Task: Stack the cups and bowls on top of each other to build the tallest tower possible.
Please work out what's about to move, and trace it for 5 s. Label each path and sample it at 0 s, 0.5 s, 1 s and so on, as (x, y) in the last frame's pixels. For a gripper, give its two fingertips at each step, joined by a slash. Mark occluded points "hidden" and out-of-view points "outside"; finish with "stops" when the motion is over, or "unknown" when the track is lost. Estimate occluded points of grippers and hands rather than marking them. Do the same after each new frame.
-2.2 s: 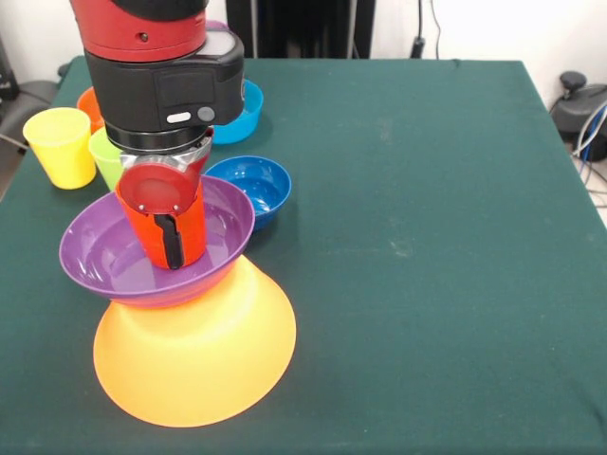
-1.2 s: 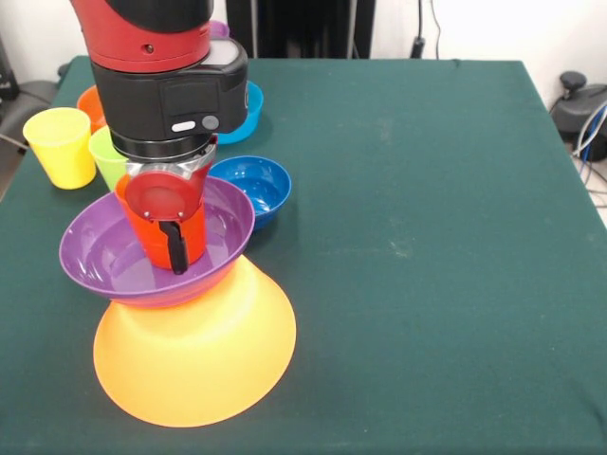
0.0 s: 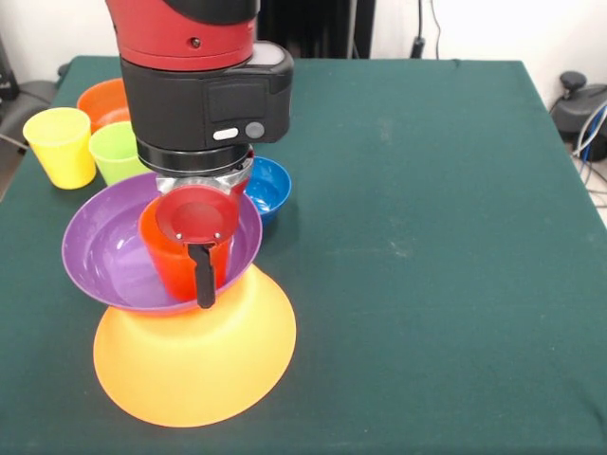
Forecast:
orange cup: (186, 246) (185, 249) (189, 249) (204, 248) (218, 248) (218, 249) (220, 251) (222, 257) (225, 268) (234, 278) (240, 280)
purple bowl: (162, 244) (163, 244) (163, 244) (166, 245) (171, 248) (171, 248) (171, 248) (175, 248) (184, 252) (191, 261) (202, 266)
gripper: (203, 298)/(206, 267) (203, 301)/(206, 269) (207, 301)/(210, 270) (207, 301)/(210, 270) (209, 286)/(209, 286) (210, 286)/(210, 286) (213, 288)/(213, 288) (220, 295)/(220, 295) (221, 301)/(221, 301) (241, 303)/(241, 303) (242, 298)/(242, 298)

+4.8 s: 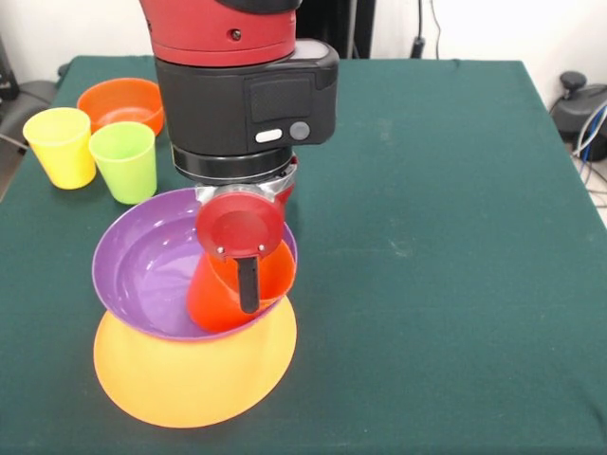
orange cup: (240, 282) (240, 278) (238, 272) (233, 268) (230, 265) (220, 244) (214, 235) (214, 234) (208, 235) (191, 236) (174, 233)
purple bowl: (194, 264) (212, 268) (213, 269) (214, 268) (214, 267) (210, 257) (209, 252) stops
gripper: (246, 303)/(246, 303) (238, 292)/(238, 292) (231, 284)/(231, 284) (221, 283)/(221, 283) (217, 283)/(217, 283) (200, 253)/(200, 253) (197, 244)/(197, 244) (202, 245)/(202, 245) (196, 250)/(196, 250) (159, 245)/(159, 245) (138, 242)/(138, 242)

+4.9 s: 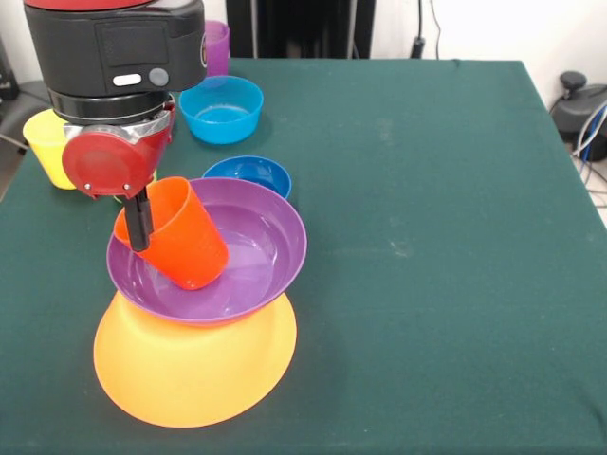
orange cup: (174, 233) (174, 233) (179, 233) (195, 236) (222, 239) (235, 239) (232, 238) (226, 237) (206, 236) (169, 236) (131, 238)
purple bowl: (207, 251) (207, 251) (207, 251) (210, 251) (223, 251) (234, 250) (234, 250) (234, 250) (234, 250) (229, 249) (208, 254)
gripper: (138, 242)/(138, 242) (138, 242)/(138, 242) (142, 242)/(142, 242) (183, 246)/(183, 246) (219, 265)/(221, 236) (221, 264)/(223, 234) (221, 255)/(222, 234) (215, 243)/(215, 243) (197, 241)/(197, 241) (108, 227)/(108, 227) (68, 225)/(68, 225)

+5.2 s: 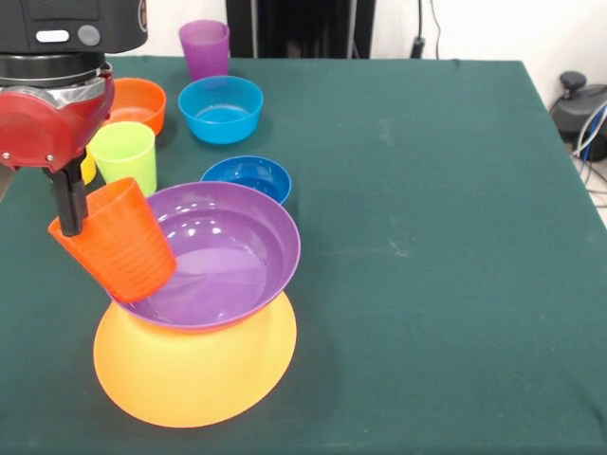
orange cup: (116, 239) (137, 249) (145, 253) (146, 253) (150, 254) (163, 260) (176, 253) (177, 249) (182, 250) (190, 242) (215, 220)
gripper: (71, 227)/(71, 227) (101, 232)/(101, 232) (117, 234)/(117, 234) (117, 234)/(117, 234) (123, 228)/(123, 228) (144, 227)/(144, 227) (159, 220)/(159, 220) (160, 214)/(160, 214) (166, 215)/(166, 215) (175, 207)/(175, 207) (203, 189)/(203, 189)

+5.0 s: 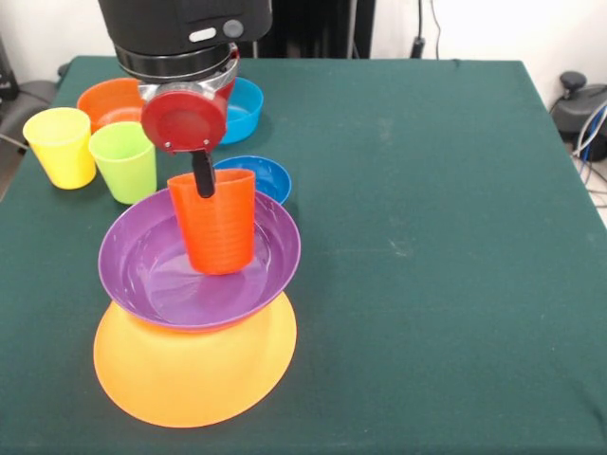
orange cup: (215, 220) (199, 216) (163, 218) (169, 196) (172, 192) (186, 217) (197, 225) (199, 227) (198, 229) (192, 243) (195, 242)
gripper: (203, 189)/(203, 189) (190, 184)/(190, 184) (144, 186)/(144, 186) (157, 157)/(157, 157) (156, 156)/(156, 156) (174, 186)/(174, 186) (188, 196)/(188, 196) (188, 199)/(188, 194) (188, 217)/(189, 180) (172, 217)/(174, 180) (144, 147)/(150, 113)

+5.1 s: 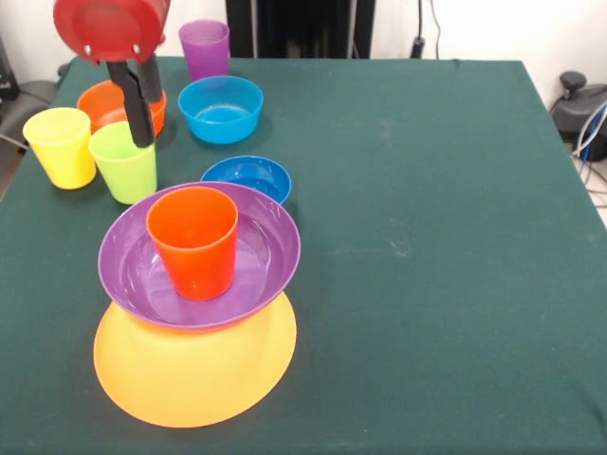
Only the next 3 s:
gripper: (141, 139)/(148, 105) (152, 119)/(160, 90) (205, 132)/(209, 106) (234, 137)/(238, 112) (217, 130)/(223, 106) (230, 146)/(234, 124) (255, 175)/(257, 153)

